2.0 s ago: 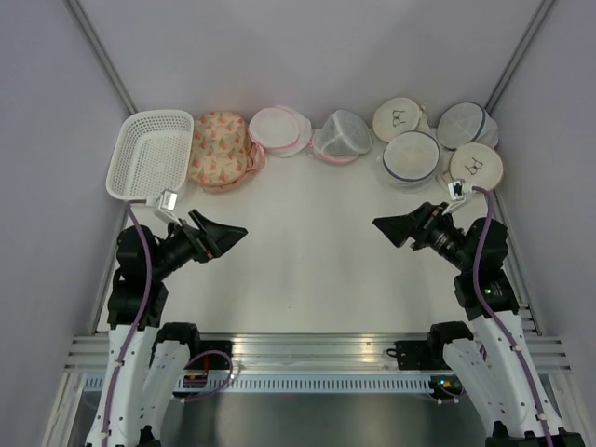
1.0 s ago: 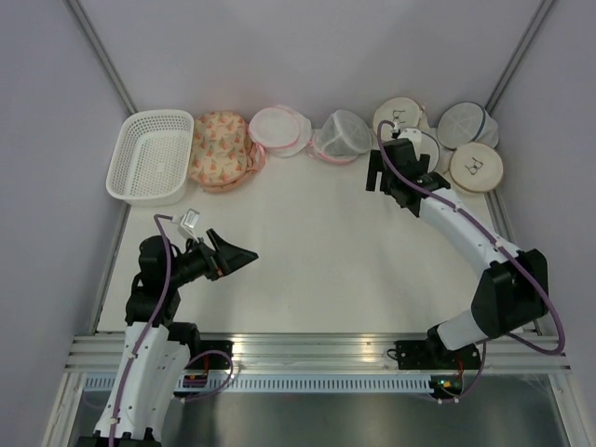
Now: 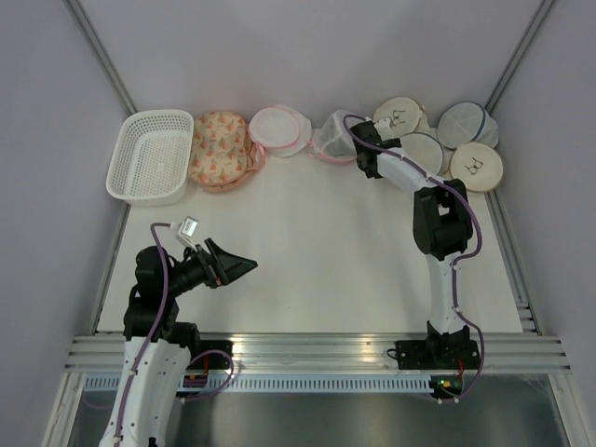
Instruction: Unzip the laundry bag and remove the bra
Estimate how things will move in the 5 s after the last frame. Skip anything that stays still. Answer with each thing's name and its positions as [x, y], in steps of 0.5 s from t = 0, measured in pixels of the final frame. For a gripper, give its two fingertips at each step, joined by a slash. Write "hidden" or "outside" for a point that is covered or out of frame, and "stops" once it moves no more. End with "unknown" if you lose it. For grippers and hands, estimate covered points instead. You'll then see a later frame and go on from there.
white mesh laundry bag with blue zipper trim: [413, 162] [402, 188] [354, 226] [311, 256] [311, 261] [311, 261] [310, 260] [303, 262] [300, 261] stops
robot's left gripper: [243, 265]/[255, 262] [242, 265]/[255, 260] [246, 250]/[258, 241] [263, 231]/[271, 222] [280, 245]/[294, 233] [289, 257]/[307, 246] [301, 253]/[301, 253] [287, 264]/[287, 264] [285, 256]/[285, 256] stops
robot's right gripper: [395, 173]/[407, 171] [402, 194]/[402, 194] [366, 229]/[366, 229] [336, 263]/[336, 263] [329, 268]/[329, 268] [328, 265]/[328, 265] [331, 268]/[331, 268] [323, 272]/[352, 249] [304, 299]/[329, 279] [294, 282]/[313, 271] [298, 274]/[305, 271]

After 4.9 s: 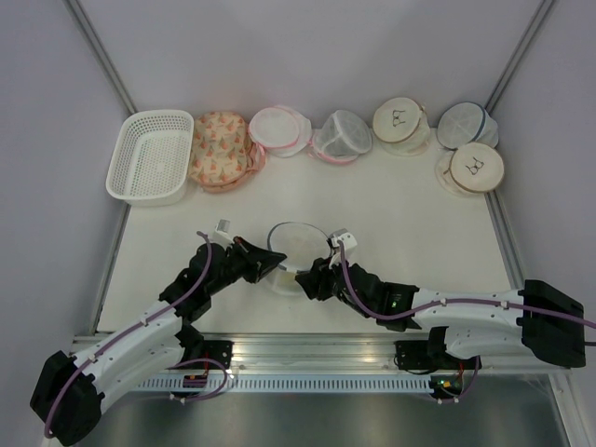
robot's left gripper: [285, 255]/[285, 255] [286, 258]/[286, 258] [285, 267]/[285, 267] [286, 266]/[286, 266] [287, 264]/[287, 264] [288, 264]/[288, 264] [287, 266]/[287, 266] stops
robot's right gripper: [296, 276]/[307, 271] [304, 272]/[304, 272] [347, 273]/[347, 273] [327, 286]/[342, 280] [300, 294]/[311, 289] [307, 279]/[307, 279] [327, 277]/[327, 277] [335, 288]/[344, 285] [311, 295]/[319, 291] [304, 290]/[312, 287] [302, 290]/[313, 285]

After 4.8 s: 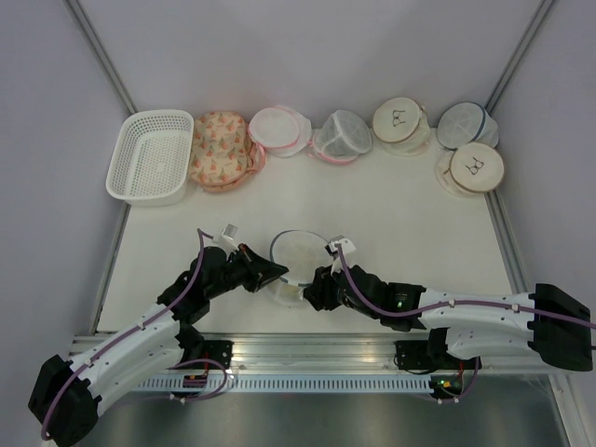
white mesh laundry bag with blue zipper trim: [301, 268] [300, 267] [305, 267] [317, 259] [317, 253] [312, 259] [310, 267] [310, 268] [313, 262] [322, 247] [320, 257]
robot's left gripper: [286, 268]/[286, 268] [286, 268]/[286, 268] [286, 268]/[286, 268] [303, 258]/[303, 258] [294, 250]/[313, 239] [276, 283]/[291, 267] [290, 285]/[297, 277] [295, 277]/[295, 277] [299, 270]/[299, 270] [302, 240]/[325, 233] [274, 278]/[294, 266]
robot's right gripper: [302, 291]/[313, 286] [309, 280]/[309, 280] [333, 278]/[333, 278] [351, 274]/[351, 274] [345, 273]/[345, 273] [305, 297]/[305, 297] [294, 304]/[294, 304] [316, 298]/[316, 298] [351, 277]/[351, 277] [349, 269]/[349, 269] [311, 288]/[311, 288]

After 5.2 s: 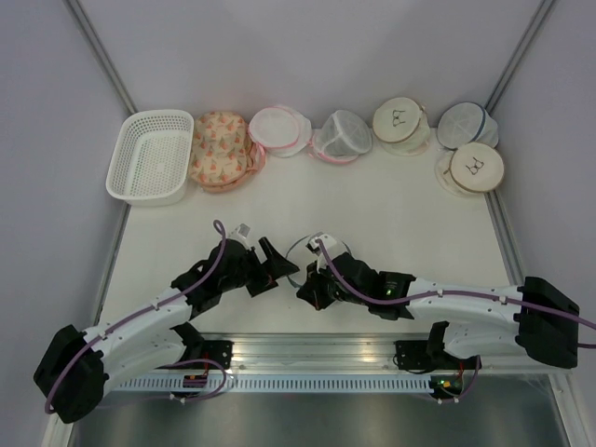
white mesh laundry bag with blue zipper trim: [318, 264] [314, 268] [315, 269] [326, 250] [336, 244] [334, 261] [327, 264] [321, 267] [323, 266] [326, 267] [332, 266]
robot's left gripper: [278, 282]/[297, 268] [298, 271]/[298, 271] [296, 269]/[296, 269] [318, 242]/[318, 242] [288, 255]/[312, 249] [287, 268]/[307, 257] [306, 269]/[306, 268] [306, 266]/[306, 266] [300, 268]/[307, 263] [275, 284]/[294, 272] [290, 283]/[307, 272]
robot's right gripper: [298, 293]/[298, 293] [297, 299]/[297, 299] [340, 287]/[340, 287] [358, 272]/[358, 272] [349, 271]/[349, 271] [307, 291]/[307, 291] [303, 293]/[303, 293] [328, 291]/[328, 291] [353, 280]/[353, 280] [368, 280]/[368, 280] [368, 283]/[368, 283]

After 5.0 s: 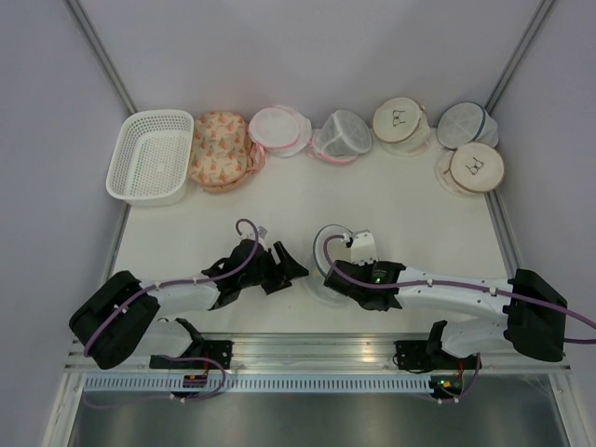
white mesh laundry bag with blue zipper trim: [332, 265] [339, 264] [349, 263] [344, 270] [338, 276] [342, 281] [345, 290] [346, 294] [346, 294] [346, 291] [346, 290]
yellow bra with black straps: hidden hidden hidden [344, 274] [339, 277] [325, 279] [320, 281] [320, 286] [321, 287] [325, 275] [323, 261]
robot's left gripper: [292, 282]/[308, 272] [309, 277]/[315, 273] [318, 274]/[318, 274] [312, 277]/[312, 277] [305, 285]/[305, 285] [296, 295]/[296, 295] stops
robot's right gripper: [368, 283]/[368, 283] [361, 286]/[361, 286] [363, 288]/[365, 287] [347, 267]/[382, 262] [331, 258]/[366, 251] [374, 247]/[410, 248] [343, 255]/[376, 251] [309, 282]/[336, 272] [316, 287]/[327, 283] [333, 276]/[335, 276] [329, 264]/[330, 263]

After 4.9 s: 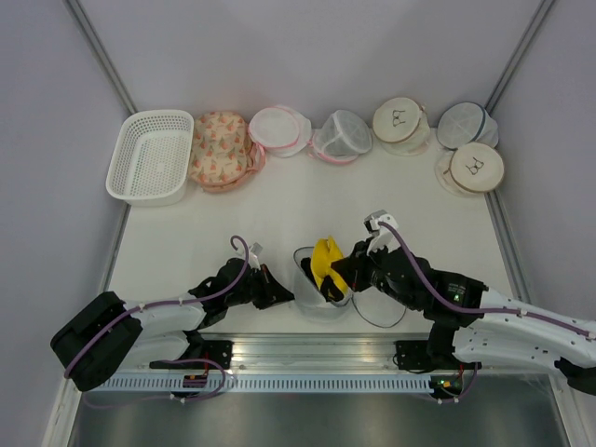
yellow bra with black straps: [328, 266] [309, 242] [290, 229] [282, 260] [277, 277] [275, 259] [265, 199] [213, 132] [170, 116] [160, 134] [157, 163]
robot's left gripper: [294, 296]/[294, 296] [292, 294]/[292, 294] [277, 279]/[291, 274] [279, 266]/[285, 278] [284, 269]/[287, 288] [288, 276]/[288, 276] [272, 197]/[272, 197] [199, 122]/[199, 122] [153, 130]/[153, 130] [141, 129]/[141, 129] [134, 162]/[154, 144]
robot's right gripper: [333, 263]/[335, 263] [312, 236]/[313, 235] [293, 215]/[294, 214] [285, 253]/[285, 252] [283, 279]/[283, 278] [276, 279]/[281, 267] [311, 257]/[335, 237] [330, 271]/[355, 253] [326, 277]/[352, 259] [317, 281]/[344, 264] [307, 280]/[333, 263]

